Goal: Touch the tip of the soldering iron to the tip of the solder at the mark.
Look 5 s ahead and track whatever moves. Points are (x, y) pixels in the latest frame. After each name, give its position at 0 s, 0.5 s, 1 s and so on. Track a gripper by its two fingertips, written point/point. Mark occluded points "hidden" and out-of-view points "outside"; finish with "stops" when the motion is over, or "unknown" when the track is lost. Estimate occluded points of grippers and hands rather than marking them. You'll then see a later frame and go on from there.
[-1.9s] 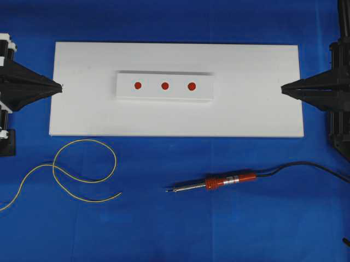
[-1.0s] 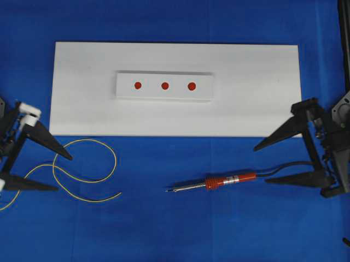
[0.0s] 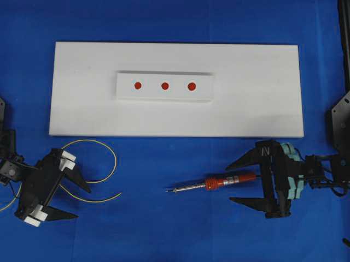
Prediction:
red-handled soldering iron: (214, 183) (214, 183) (214, 185) (220, 186) (223, 175) (220, 149) (222, 108) (224, 84) stops
yellow solder wire: (67, 175) (67, 175) (67, 177) (68, 178) (69, 175) (71, 167) (73, 149) (73, 140) (73, 140) (71, 141) (69, 142)
robot's left gripper: (88, 191)/(72, 220) (84, 202)/(77, 214) (86, 209)/(85, 211) (89, 207)/(88, 211) (91, 197)/(90, 201) (106, 161)/(105, 165) (116, 107)/(117, 110) (117, 92)/(118, 95) (118, 91)/(118, 95) (112, 96)/(113, 99) (115, 99)/(116, 102)
robot's right gripper: (233, 201)/(231, 167) (225, 199)/(225, 172) (225, 186)/(225, 182) (231, 190)/(231, 185) (239, 186)/(238, 181) (233, 157)/(232, 152) (233, 108)/(233, 104) (234, 90)/(235, 85) stops

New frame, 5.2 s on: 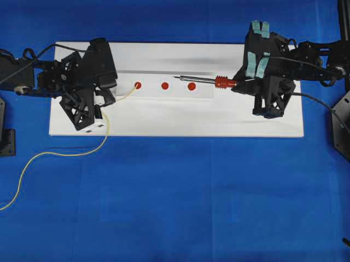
red-handled soldering iron: (224, 82) (214, 83) (191, 81) (183, 82) (183, 83) (183, 83) (183, 82) (183, 82) (183, 82) (183, 82) (187, 81)
yellow solder wire: (69, 142) (69, 142) (69, 142) (69, 142) (69, 142) (69, 142) (69, 142) (69, 142) (67, 141) (64, 140) (62, 139)
robot's left gripper: (115, 100)/(116, 103) (115, 100)/(116, 103) (115, 100)/(116, 103) (115, 100)/(115, 103) (114, 101)/(115, 103) (114, 101)/(115, 103) (115, 101)/(116, 103) (115, 102)/(116, 105) (116, 102)/(116, 105) (108, 99)/(109, 102) (84, 94)/(85, 97)
robot's right gripper: (234, 89)/(234, 85) (226, 90)/(226, 85) (197, 84)/(197, 80) (191, 88)/(191, 83) stops

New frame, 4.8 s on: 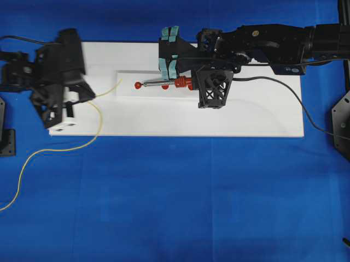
red-handled soldering iron: (183, 82) (191, 79) (211, 77) (218, 77) (219, 77) (219, 79) (215, 82) (211, 85) stops
yellow solder wire: (63, 140) (60, 139) (59, 138) (67, 137) (75, 137) (79, 139) stops
robot's left gripper: (95, 95)/(95, 98) (85, 94)/(85, 97) (86, 95)/(86, 98) (103, 94)/(103, 97) (140, 99)/(140, 102) (144, 102)/(144, 105) stops
robot's right gripper: (192, 86)/(193, 82) (191, 84)/(192, 79) (225, 83)/(226, 79) (228, 81)/(229, 77) (230, 83)/(231, 78) (230, 83)/(231, 78) (225, 88)/(226, 84) (221, 91)/(221, 87) stops

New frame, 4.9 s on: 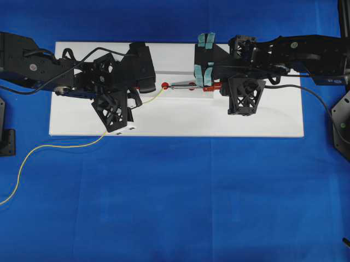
red-handled soldering iron: (210, 86) (210, 86) (210, 86) (210, 86) (218, 85) (232, 83) (243, 81) (243, 81) (243, 81) (243, 82) (240, 84)
yellow solder wire: (79, 139) (79, 139) (79, 139) (76, 139) (74, 139) (73, 139) (75, 138) (85, 137) (92, 136) stops
robot's left gripper: (143, 102)/(144, 105) (143, 102)/(144, 105) (143, 102)/(144, 105) (137, 99)/(138, 102) (124, 97)/(125, 101) (124, 97)/(125, 100) (125, 98)/(125, 101) (158, 102)/(159, 105) (172, 102)/(172, 104) (173, 103)/(174, 106) (173, 105)/(174, 108)
robot's right gripper: (221, 91)/(221, 86) (221, 91)/(221, 86) (221, 91)/(222, 87) (221, 91)/(222, 87) (221, 91)/(222, 87) (242, 85)/(242, 81) (254, 86)/(255, 82) (254, 86)/(255, 82) (254, 86)/(255, 82) (254, 88)/(255, 83) (252, 90)/(253, 86)

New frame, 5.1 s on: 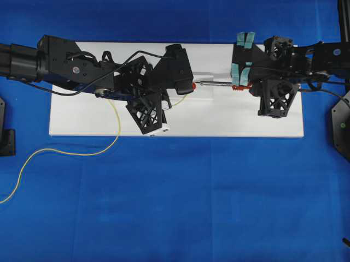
red-handled soldering iron: (240, 85) (237, 87) (237, 87) (237, 87) (237, 87) (237, 87) (237, 87) (237, 87) (252, 85) (258, 86) (249, 127)
yellow solder wire: (93, 136) (93, 136) (93, 136) (93, 136) (93, 136) (93, 136) (90, 137) (83, 138) (81, 139) (78, 141) (73, 157)
robot's left gripper: (174, 105)/(174, 108) (173, 105)/(173, 108) (174, 105)/(175, 108) (174, 105)/(174, 108) (174, 105)/(174, 108) (173, 105)/(174, 108) (167, 101)/(167, 104) (143, 100)/(144, 103) (142, 100)/(143, 103) (135, 100)/(136, 103) (115, 152)/(114, 156)
robot's right gripper: (251, 90)/(252, 86) (248, 93)/(249, 89) (248, 93)/(249, 89) (248, 93)/(249, 89) (248, 93)/(249, 89) (248, 93)/(249, 89) (248, 93)/(249, 89) (248, 93)/(249, 89) (261, 91)/(262, 86) (270, 91)/(271, 87) (259, 135)/(259, 130)

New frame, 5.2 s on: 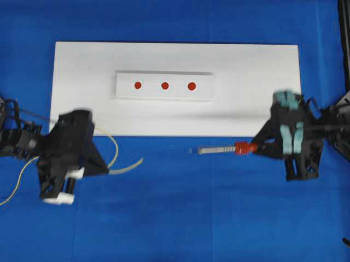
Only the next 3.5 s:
red-handled soldering iron: (244, 148) (226, 180) (219, 188) stops
yellow solder wire: (72, 164) (73, 173) stops
robot's left gripper: (108, 174)/(107, 178) (107, 200)/(106, 203) (110, 200)/(109, 203) (115, 186)/(104, 219) (109, 170)/(98, 204) (86, 106)/(78, 144) (50, 96)/(44, 132) (48, 100)/(42, 134)
robot's right gripper: (254, 155)/(254, 150) (236, 186)/(235, 182) (230, 191)/(230, 187) (232, 207)/(226, 173) (241, 194)/(233, 157) (265, 134)/(263, 93) (288, 130)/(287, 94) (280, 128)/(281, 98)

